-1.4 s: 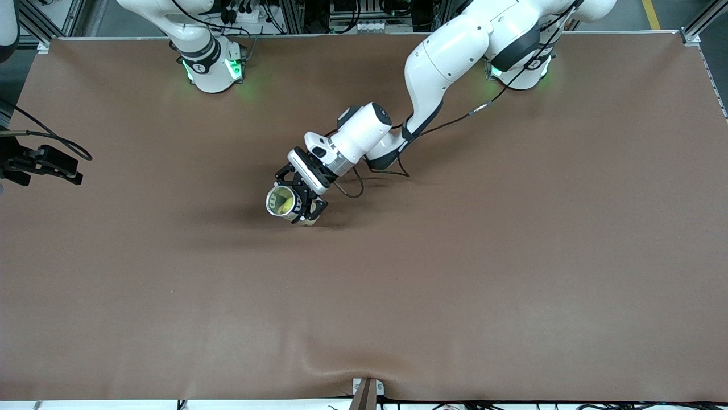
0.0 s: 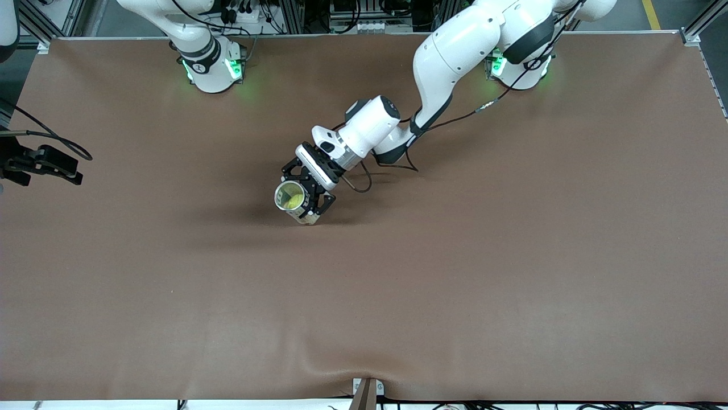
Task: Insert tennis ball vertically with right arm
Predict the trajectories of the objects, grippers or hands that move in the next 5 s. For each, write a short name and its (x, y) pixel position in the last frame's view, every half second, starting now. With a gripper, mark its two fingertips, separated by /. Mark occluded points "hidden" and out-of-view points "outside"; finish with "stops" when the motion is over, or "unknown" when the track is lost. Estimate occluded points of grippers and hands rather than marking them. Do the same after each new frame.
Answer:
robot's left gripper: (278, 192)/(299, 218) (286, 190)/(306, 215) (292, 189)/(312, 213) (298, 186)/(318, 210) (304, 180)/(324, 204) (323, 177)/(341, 200) (346, 194)/(368, 214) (353, 215)/(377, 235) (363, 237)/(388, 256) (389, 259)/(417, 277) (444, 261)/(476, 278)

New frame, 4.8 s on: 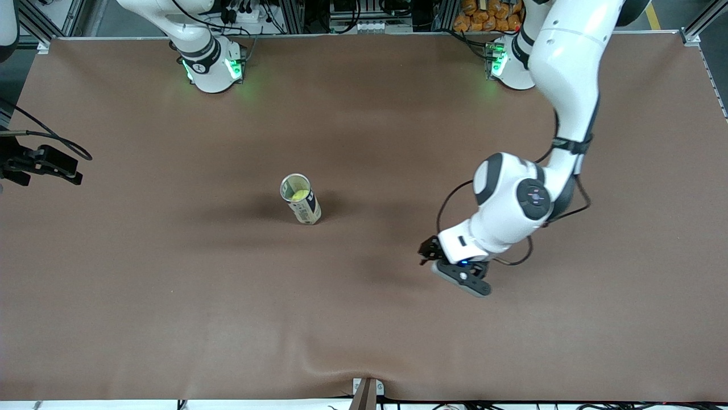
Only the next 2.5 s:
robot's left gripper: (425, 264)/(456, 281) (490, 248)/(527, 262) (553, 210)/(594, 218) (593, 181)/(639, 186) (610, 155)/(660, 158) (608, 155)/(657, 157)

